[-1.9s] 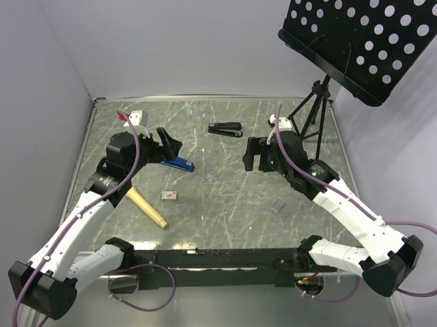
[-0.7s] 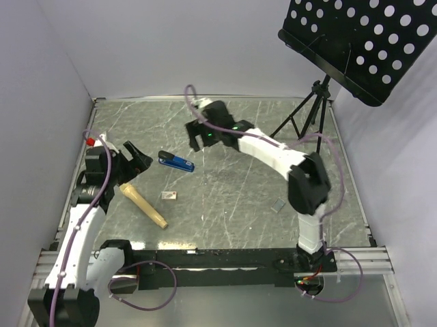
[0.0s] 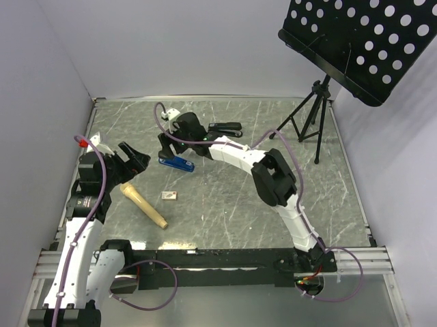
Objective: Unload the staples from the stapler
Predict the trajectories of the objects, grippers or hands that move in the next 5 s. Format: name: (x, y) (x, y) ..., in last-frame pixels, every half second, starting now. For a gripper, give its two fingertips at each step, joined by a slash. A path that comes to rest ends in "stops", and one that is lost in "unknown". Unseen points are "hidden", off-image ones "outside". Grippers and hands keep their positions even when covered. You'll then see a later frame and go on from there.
blue stapler: (176, 161) (176, 161) (179, 164) (198, 174) (207, 171) (205, 170) (200, 175) (198, 178) (199, 178) (199, 179) (199, 182)
robot's left gripper: (130, 167)/(148, 156) (130, 167)/(148, 156) (131, 167)/(148, 156) (134, 170)/(151, 159) (161, 171)/(170, 162) (177, 166)/(185, 160) (183, 165)/(187, 161) (185, 168)/(186, 167) (189, 172)/(189, 171) stops
robot's right gripper: (163, 153)/(175, 143) (166, 161)/(177, 153) (171, 161)/(175, 158) (193, 171)/(197, 168) (205, 168)/(209, 164) (200, 167)/(204, 163) (194, 174)/(198, 170) (193, 177)/(197, 174) (193, 176)/(197, 173) (186, 174)/(197, 165) (180, 168)/(189, 160)

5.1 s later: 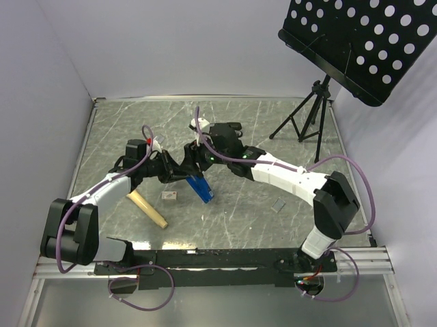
blue stapler: (199, 183) (199, 183) (199, 185) (191, 181) (192, 179) (196, 182) (197, 180) (188, 177) (189, 179) (192, 178) (193, 178)
robot's left gripper: (190, 175)/(190, 175) (190, 176)/(190, 175) (190, 177)/(190, 177) (185, 176)/(185, 175) (182, 171)/(182, 171) (187, 174)/(188, 173) (188, 172)/(188, 171) (173, 168)/(173, 167) (169, 167)/(169, 167) (165, 158)/(166, 158) (169, 160)/(169, 160)
robot's right gripper: (180, 168)/(189, 160) (182, 166)/(192, 159) (183, 168)/(193, 161) (193, 163)/(195, 162) (198, 173)/(209, 167) (184, 163)/(195, 156) (185, 168)/(191, 164) (194, 162)/(199, 159) (206, 175)/(210, 172) (216, 198)/(220, 194) (212, 202)/(220, 195)

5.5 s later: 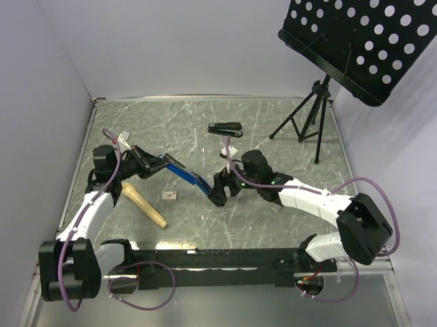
blue stapler: (193, 178) (193, 178) (193, 179) (195, 183) (204, 194) (223, 202) (232, 198) (234, 205) (234, 192) (226, 192) (220, 187)
robot's left gripper: (168, 162)/(168, 161) (166, 163)/(166, 162) (165, 162)/(165, 162) (166, 166)/(166, 165) (164, 166)/(169, 158) (157, 168)/(166, 159) (155, 170)/(165, 161) (156, 172)/(165, 162) (155, 172)/(165, 162) (177, 158)/(185, 151) (187, 157)/(194, 152)
robot's right gripper: (208, 196)/(218, 184) (197, 187)/(210, 169) (189, 185)/(199, 167) (192, 180)/(197, 172) (209, 196)/(213, 188) (222, 202)/(229, 196) (223, 204)/(229, 205) (222, 206)/(228, 211) (221, 196)/(226, 201) (221, 195)/(228, 192) (209, 187)/(217, 182)

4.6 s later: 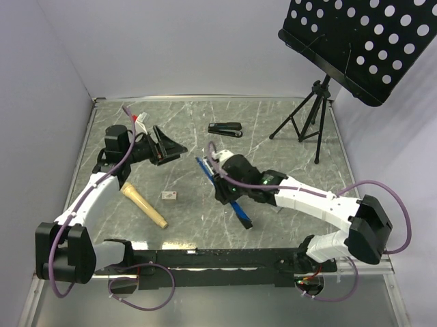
blue stapler: (224, 193) (218, 186) (214, 187) (214, 187) (213, 187) (210, 191) (209, 196) (208, 197) (208, 195) (209, 188) (213, 182)
robot's left gripper: (180, 156)/(187, 150) (188, 156)/(195, 152) (193, 156)/(195, 153) (192, 157)/(195, 154) (189, 157)/(192, 153) (191, 159)/(193, 157) (192, 160)/(193, 159) (192, 158)/(193, 158) (192, 159)/(193, 158) (191, 162)/(194, 160) (182, 160)/(191, 156)
robot's right gripper: (217, 196)/(224, 191) (207, 188)/(215, 182) (203, 189)/(211, 184) (207, 191)/(217, 186) (214, 197)/(219, 195) (218, 182)/(229, 178) (206, 187)/(213, 181) (205, 185)/(205, 184) (205, 184)/(206, 183) (208, 177)/(209, 177) (216, 172)/(218, 172)

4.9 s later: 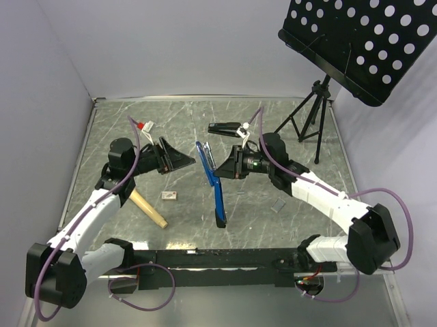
black stapler: (225, 129) (225, 129) (225, 129) (225, 129) (225, 129) (225, 129) (225, 129) (225, 130) (225, 130) (224, 133) (220, 137)
robot's left gripper: (188, 163)/(194, 160) (153, 152)/(169, 147) (139, 158)/(158, 151) (137, 158)/(156, 150) (139, 159)/(158, 151) (140, 159)/(159, 152) (140, 156)/(159, 150) (142, 157)/(160, 151) (143, 158)/(161, 152) stops
robot's right gripper: (214, 173)/(216, 172) (219, 170)/(222, 170) (211, 171)/(214, 170) (212, 176)/(216, 175) (209, 173)/(215, 173) (210, 161)/(221, 158) (225, 125)/(237, 114) (227, 130)/(236, 119) (230, 132)/(238, 121) (230, 137)/(235, 130) (226, 143)/(230, 139)

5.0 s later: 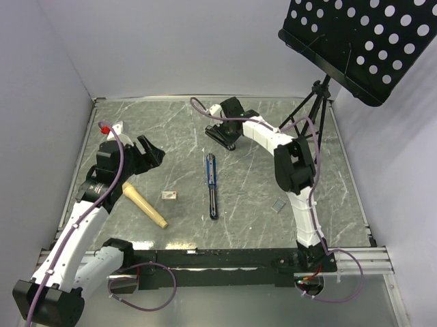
black stapler: (221, 137) (208, 142) (196, 154) (190, 155) (187, 161) (188, 164) (188, 165) (191, 165) (196, 165) (204, 172) (206, 176)
robot's left gripper: (146, 158)/(163, 152) (159, 159)/(172, 153) (179, 160)/(188, 155) (185, 163)/(190, 160) (189, 165)/(189, 165) (190, 168)/(190, 168) (189, 167)/(189, 167) (190, 170)/(190, 170) (193, 174)/(193, 174) (202, 187)/(202, 187) (208, 194)/(208, 194)
robot's right gripper: (226, 142)/(230, 138) (212, 156)/(218, 152) (203, 161)/(209, 159) (194, 163)/(200, 160) (192, 168)/(199, 165) (194, 175)/(206, 170) (195, 173)/(199, 172) (204, 165)/(209, 163) (208, 155)/(213, 153) (206, 135)/(212, 133) (198, 135)/(206, 133)

